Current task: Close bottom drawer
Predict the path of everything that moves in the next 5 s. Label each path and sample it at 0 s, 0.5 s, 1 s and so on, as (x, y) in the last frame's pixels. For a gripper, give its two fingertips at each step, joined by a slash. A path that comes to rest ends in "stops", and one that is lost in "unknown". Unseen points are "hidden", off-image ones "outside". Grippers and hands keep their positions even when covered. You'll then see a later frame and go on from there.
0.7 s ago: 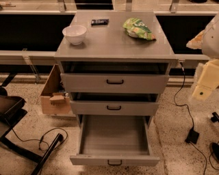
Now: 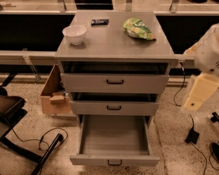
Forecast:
robot gripper with yellow fingers: (188, 114)/(182, 109) (172, 140)/(167, 135) (162, 153)/(158, 148) (156, 158)/(152, 153) (153, 160)/(150, 156) (143, 170)/(141, 166) (137, 174)/(135, 172) (135, 174)/(134, 173) (135, 174)/(134, 174) stops

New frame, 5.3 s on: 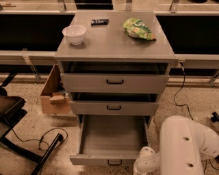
grey drawer with black handle: (115, 141) (115, 140) (115, 138) (115, 137) (114, 134) (114, 130) (114, 126) (114, 123) stops
robot gripper with yellow fingers: (134, 174)/(133, 174) (131, 174)/(131, 173) (130, 170)/(131, 165) (130, 166)/(132, 161) (130, 158)/(132, 154) (127, 149)/(130, 145) (125, 140)/(127, 137) (124, 134)/(126, 130) (125, 130)/(128, 127) (126, 129)/(129, 127) (131, 127)/(133, 124)

